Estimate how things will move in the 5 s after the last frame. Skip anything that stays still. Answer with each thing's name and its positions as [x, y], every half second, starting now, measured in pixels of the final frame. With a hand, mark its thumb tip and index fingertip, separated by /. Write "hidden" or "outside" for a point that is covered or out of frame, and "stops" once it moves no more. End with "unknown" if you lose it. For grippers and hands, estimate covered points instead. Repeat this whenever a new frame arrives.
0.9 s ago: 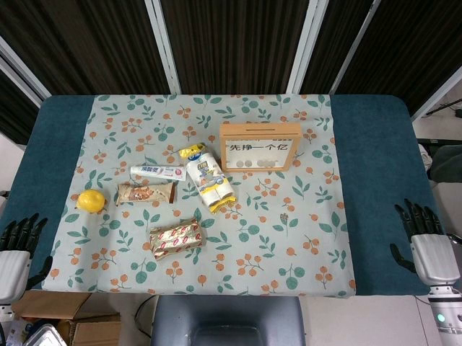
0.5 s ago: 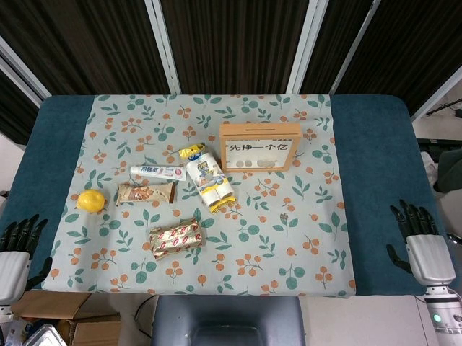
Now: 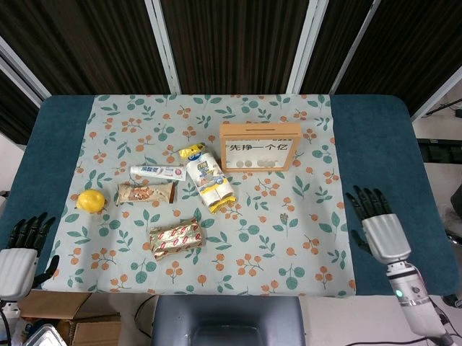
right robot hand: [353, 231]/[346, 193] [317, 227]/[307, 193] [296, 225]/[287, 202] [292, 225]/[286, 211] [290, 225]/[285, 213] [289, 224]/[284, 214] [288, 223]/[284, 215] stops

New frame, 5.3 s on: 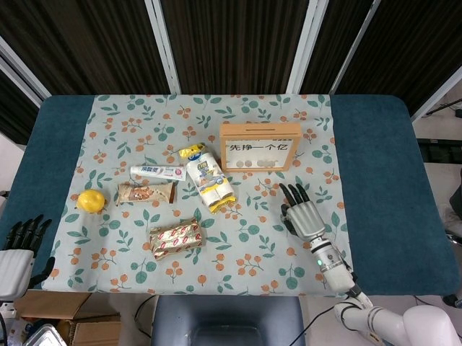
small silver coin: [284, 217] [284, 217] [285, 214] [283, 191] [271, 149] [262, 131] [265, 128] [264, 127] [262, 129] [253, 156] [251, 163]
left robot hand: [53, 257]/[51, 219] [53, 258]/[50, 220] [52, 258]/[50, 220] [52, 257]/[49, 219] [52, 257]/[50, 219] [51, 258]/[49, 220] [48, 258]/[45, 219] [46, 257]/[43, 219] [44, 257]/[41, 219] stops
right robot hand: [285, 220]/[284, 215] [285, 219]/[285, 215] [286, 217]/[285, 212] [283, 193]/[283, 189] [271, 152]/[272, 146] [262, 134]/[262, 128] [265, 130]/[265, 124] [264, 130]/[264, 124] [261, 132]/[262, 127] [263, 131]/[259, 101] [303, 159]/[298, 119]

